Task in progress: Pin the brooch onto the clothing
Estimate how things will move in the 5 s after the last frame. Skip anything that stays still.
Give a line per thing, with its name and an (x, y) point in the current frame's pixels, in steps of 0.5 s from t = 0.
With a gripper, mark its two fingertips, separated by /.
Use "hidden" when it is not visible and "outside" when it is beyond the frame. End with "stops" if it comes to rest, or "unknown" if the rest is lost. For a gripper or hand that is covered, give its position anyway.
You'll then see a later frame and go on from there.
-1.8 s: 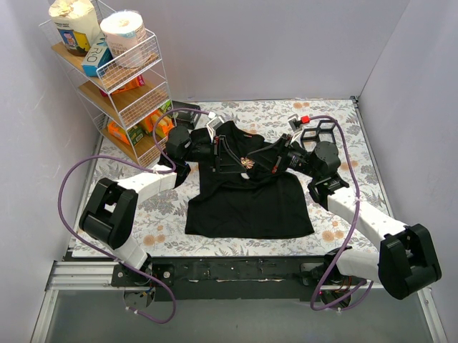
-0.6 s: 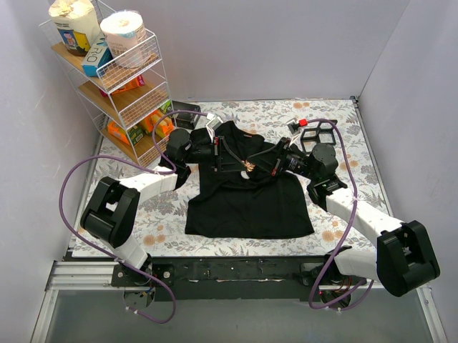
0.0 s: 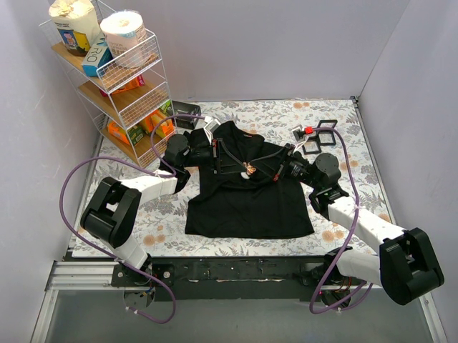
gold leaf brooch: (250, 169) (240, 151) (235, 151) (232, 154) (233, 154) (236, 155) (236, 156) (237, 157) (239, 160) (242, 162) (244, 164)
robot's left gripper: (247, 168)/(247, 168) (239, 153)/(239, 153) (242, 157)/(242, 157) (233, 155)/(233, 155) (232, 159)/(232, 159) (234, 157)/(234, 157) (234, 158)/(234, 158) (235, 160)/(235, 160) (240, 165)/(240, 165) stops
robot's right gripper: (252, 161)/(252, 161) (256, 156)/(260, 154) (264, 157)/(269, 155) (265, 159)/(271, 157) (244, 162)/(250, 160) (243, 163)/(249, 162) (244, 166)/(249, 165) stops

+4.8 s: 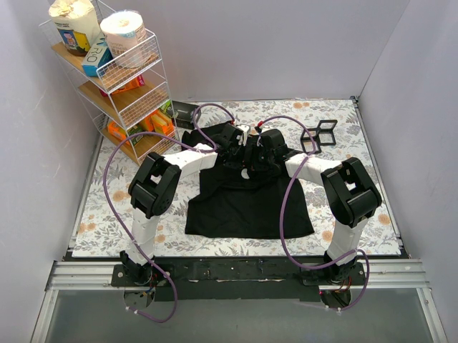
gold leaf brooch: (243, 164) (244, 164) (245, 165) (245, 165) (249, 165) (253, 165) (253, 165) (253, 166) stops
robot's left gripper: (242, 166)/(242, 166) (243, 165)/(243, 165) (245, 165)/(245, 165) (245, 166)/(245, 166) (247, 168)/(247, 168) (252, 167)/(252, 167) (252, 167)/(252, 167) (252, 168)/(252, 168) (254, 168)/(254, 168) (253, 170)/(253, 170) (251, 171)/(251, 171)
robot's right gripper: (248, 165)/(248, 165) (248, 166)/(248, 166) (250, 168)/(250, 168) (246, 166)/(251, 166) (252, 165)/(260, 164) (264, 167)/(272, 168) (260, 168)/(267, 169) (259, 163)/(263, 164) (258, 165)/(258, 165) stops

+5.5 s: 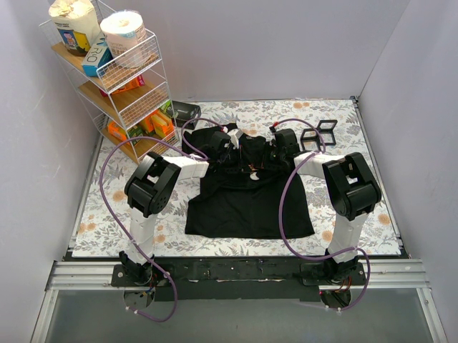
robot's right gripper: (256, 165)/(256, 165) (256, 165)/(256, 165) (254, 165)/(254, 165) (253, 165)/(258, 165) (255, 159)/(264, 160) (265, 168)/(274, 169) (263, 170)/(271, 172) (261, 173)/(268, 174) (258, 172)/(265, 173) (257, 171)/(262, 172) (255, 175)/(261, 175)

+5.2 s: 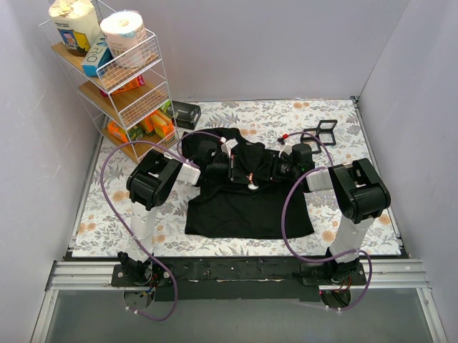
robot's right gripper: (254, 175)/(259, 175) (253, 176)/(258, 176) (251, 177)/(256, 177) (253, 178)/(258, 178) (253, 178)/(257, 178) (251, 178)/(255, 178) (250, 178)/(254, 178) stops

